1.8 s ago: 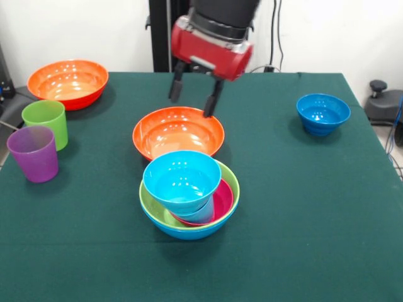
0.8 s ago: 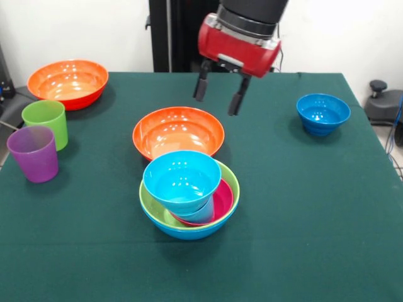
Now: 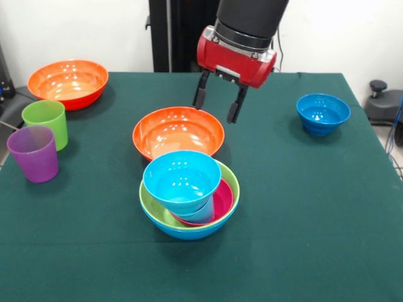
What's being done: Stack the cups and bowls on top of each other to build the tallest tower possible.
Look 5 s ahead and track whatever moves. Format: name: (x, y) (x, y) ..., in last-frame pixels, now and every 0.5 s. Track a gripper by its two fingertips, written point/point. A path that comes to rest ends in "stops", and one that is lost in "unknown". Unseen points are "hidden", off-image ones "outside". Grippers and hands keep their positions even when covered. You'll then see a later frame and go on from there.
large orange bowl: (178, 135) (178, 135) (178, 135) (178, 135) (178, 135) (178, 135) (178, 135) (178, 135) (178, 135) (185, 130) (187, 128)
gripper: (227, 120)/(203, 109) (215, 145)/(191, 135) (213, 165)/(191, 155) (224, 166)/(201, 157) (226, 165)/(204, 156) (232, 145)/(209, 136) (234, 132)/(213, 124) (222, 137)/(201, 130) (205, 123)/(186, 117) (203, 111)/(185, 105) (209, 111)/(191, 106)

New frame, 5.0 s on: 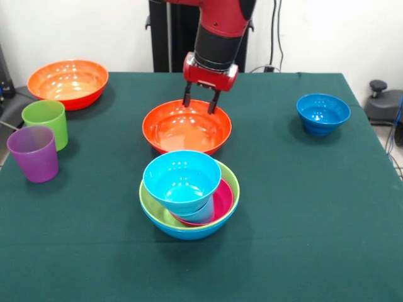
large orange bowl: (187, 128) (187, 128) (187, 128) (187, 127) (194, 123) (210, 111) (206, 114) (190, 127) (177, 136) (167, 139) (161, 139)
gripper: (209, 111)/(191, 106) (225, 111)/(205, 106) (237, 107)/(217, 102) (242, 109)/(222, 104) (245, 122)/(227, 119) (242, 129)/(224, 125) (242, 129)/(224, 126) (229, 132)/(211, 128) (221, 139)/(202, 134) (213, 140)/(204, 138) (205, 140)/(204, 140)

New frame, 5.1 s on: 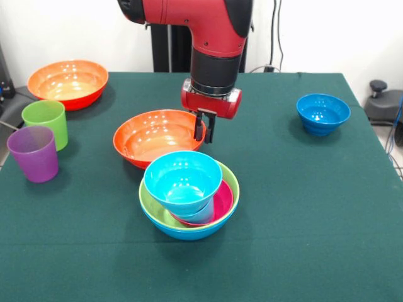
large orange bowl: (160, 139) (159, 135) (164, 119) (160, 116) (161, 108) (175, 96) (189, 95) (181, 117) (166, 134) stops
gripper: (205, 141)/(204, 140) (204, 130)/(203, 130) (203, 119)/(203, 119) (200, 118)/(200, 118) (207, 111)/(207, 111) (230, 101)/(230, 101) (263, 94)/(263, 94) (250, 123)/(250, 123) (225, 144)/(225, 144) stops

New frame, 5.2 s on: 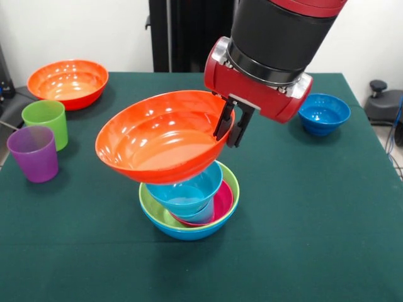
large orange bowl: (166, 137) (177, 137) (184, 135) (182, 140) (178, 150) (110, 178) (53, 210) stops
small light blue bowl: (183, 182) (183, 182) (183, 182) (183, 183) (182, 184) (147, 211) (111, 272) (138, 294) (112, 280) (130, 280) (125, 281)
light blue cup: (191, 199) (191, 199) (191, 199) (191, 199) (190, 199) (189, 198) (201, 188) (200, 192) stops
gripper: (227, 144)/(227, 144) (240, 143)/(240, 143) (251, 141)/(251, 141) (240, 141)/(240, 141) (248, 145)/(230, 136) (254, 145)/(225, 130) (254, 143)/(225, 128) (254, 143)/(225, 128) (254, 143)/(225, 128) (237, 162)/(208, 146) (177, 209)/(150, 194)

